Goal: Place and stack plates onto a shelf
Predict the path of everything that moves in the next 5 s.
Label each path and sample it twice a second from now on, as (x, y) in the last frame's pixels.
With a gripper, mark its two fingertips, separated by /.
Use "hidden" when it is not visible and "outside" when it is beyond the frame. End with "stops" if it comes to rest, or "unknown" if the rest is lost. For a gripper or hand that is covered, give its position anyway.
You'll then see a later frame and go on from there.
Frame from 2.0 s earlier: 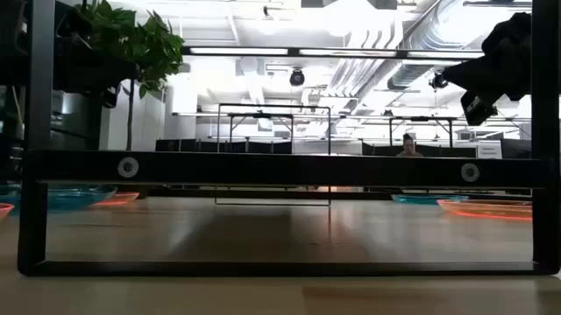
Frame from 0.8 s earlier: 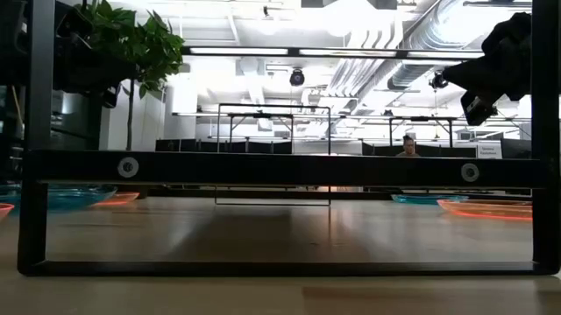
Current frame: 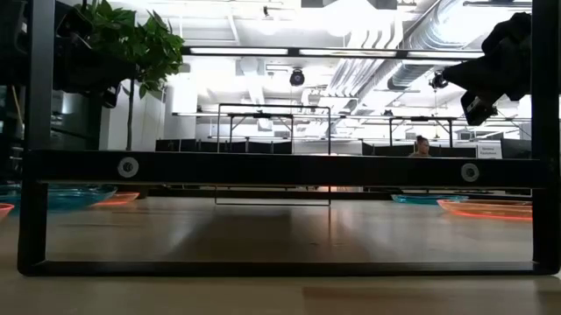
translucent blue plate: (430, 199) (430, 199) (430, 199) (430, 199) (430, 199) (430, 199) (430, 199) (422, 199) (410, 199) (397, 199) (397, 199)
robot's right gripper: (446, 75)/(446, 75) (446, 75)/(446, 75) (446, 75)/(446, 75) (449, 10)/(449, 10) (405, 100)/(413, 106) (448, 164)/(471, 166) (450, 180)/(473, 184) (449, 195)/(470, 203) (459, 199)/(461, 200) (458, 167)/(458, 167) (439, 163)/(445, 167)

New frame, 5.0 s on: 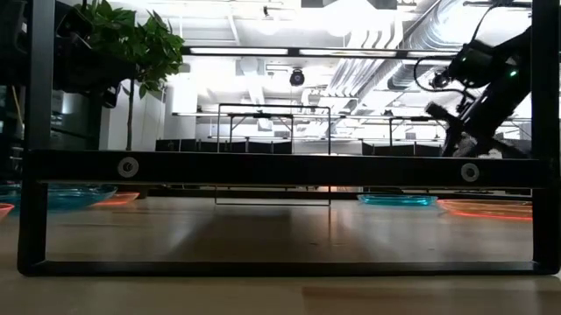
translucent blue plate: (397, 199) (397, 199) (388, 199) (401, 168) (419, 130) (408, 95) (338, 81) (309, 73) (279, 118) (272, 135) (273, 135)
robot's right gripper: (439, 163)/(445, 167) (422, 192)/(439, 201) (426, 205)/(427, 206) (410, 161)/(410, 161) (442, 124)/(442, 124) (427, 96)/(427, 96) (362, 104)/(362, 104) (338, 108)/(338, 108) (311, 134)/(311, 134) (323, 140)/(323, 140) (333, 124)/(342, 138)

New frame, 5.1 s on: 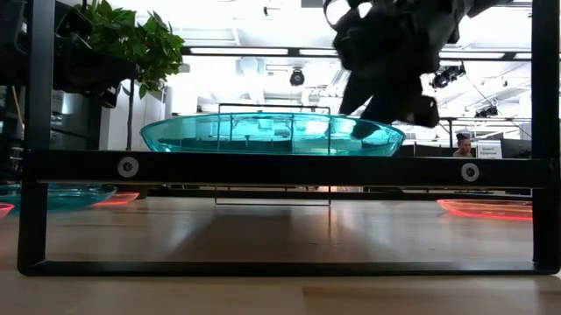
translucent blue plate: (47, 197) (47, 197) (47, 197) (47, 197) (47, 197) (47, 197) (47, 197) (55, 185) (73, 155) (91, 125) (121, 99)
robot's left gripper: (141, 54)/(141, 54) (141, 54)/(141, 54) (141, 47)/(141, 47) (147, 36)/(147, 36) (74, 51)/(74, 51) (52, 98)/(52, 98) (72, 140)/(60, 140) (69, 178)/(63, 187) (56, 185)/(56, 187) (73, 128)/(73, 128) outside
robot's right gripper: (345, 115)/(356, 134) (435, 91)/(448, 110) (400, 34)/(407, 66) (398, 31)/(405, 63) (401, 41)/(409, 72) (406, 55)/(415, 84) (406, 56)/(416, 85) stops

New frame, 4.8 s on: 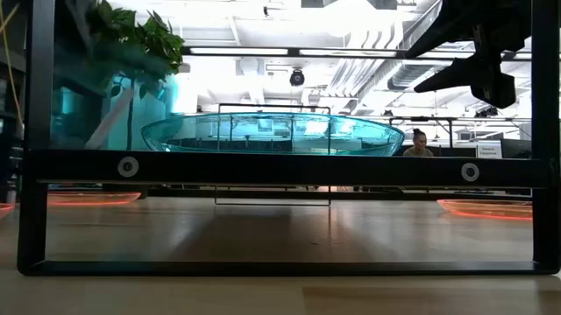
translucent blue plate: (273, 135) (273, 135) (273, 135) (273, 135) (273, 135) (299, 133) (309, 132) stops
translucent blue plate: (102, 107) (151, 88) (200, 69) (230, 39) (231, 76) (287, 113) (310, 128) stops
translucent orange plate: (500, 208) (500, 208) (500, 208) (500, 208) (500, 208) (500, 208) (500, 208) (500, 208) (500, 208) (498, 208) (487, 208)
robot's left gripper: (95, 28)/(95, 28) outside outside (132, 29)/(132, 29) (124, 60)/(124, 60) (179, 75)/(170, 80) (211, 62)/(186, 73) outside outside stops
robot's right gripper: (406, 60)/(416, 87) (407, 60)/(416, 87) (405, 60)/(415, 87) (403, 60)/(413, 87) (401, 61)/(411, 87) (401, 61)/(412, 88) (401, 61)/(412, 88) (431, 130)/(452, 149) (559, 187)/outside (555, 203)/outside (521, 212)/(559, 215)

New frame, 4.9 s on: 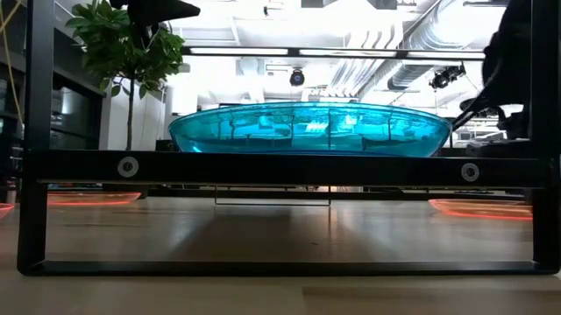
translucent orange plate: (493, 208) (465, 208) (444, 199) (430, 178) (402, 128) (371, 92) hidden hidden hidden hidden hidden
robot's right gripper: (532, 212)/outside (487, 206)/(522, 213) (499, 213)/(501, 213) (474, 157)/(474, 157) (472, 113)/(472, 113) (384, 102)/(384, 102) (335, 148)/(335, 148) (332, 162)/(332, 162) (326, 156)/(327, 157) (330, 140)/(345, 156) (366, 46)/(374, 66)

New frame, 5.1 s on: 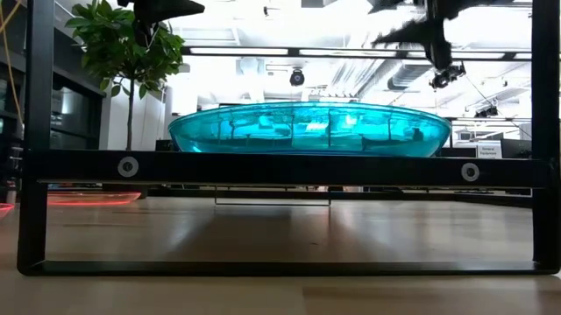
translucent orange plate: (89, 198) (89, 198) (89, 198) (89, 198) (90, 198) (92, 198) (105, 183) (132, 124) (194, 84) (271, 115) (281, 132)
robot's left gripper: outside outside (152, 87)/(154, 83) (101, 162)/(106, 165) (108, 176)/(115, 180) (106, 184)/(111, 189) (122, 170)/(122, 170) (132, 60)/(132, 60) (167, 26)/(167, 26) (247, 97)/(247, 97) (250, 108)/(250, 108)
robot's right gripper: (365, 19)/(371, 41) outside/(365, 9) outside/(366, 13) outside/(366, 17) outside/(367, 20) (364, 0)/(368, 24) (365, 1)/(369, 25) (365, 1)/(369, 25) outside/(370, 24) outside outside

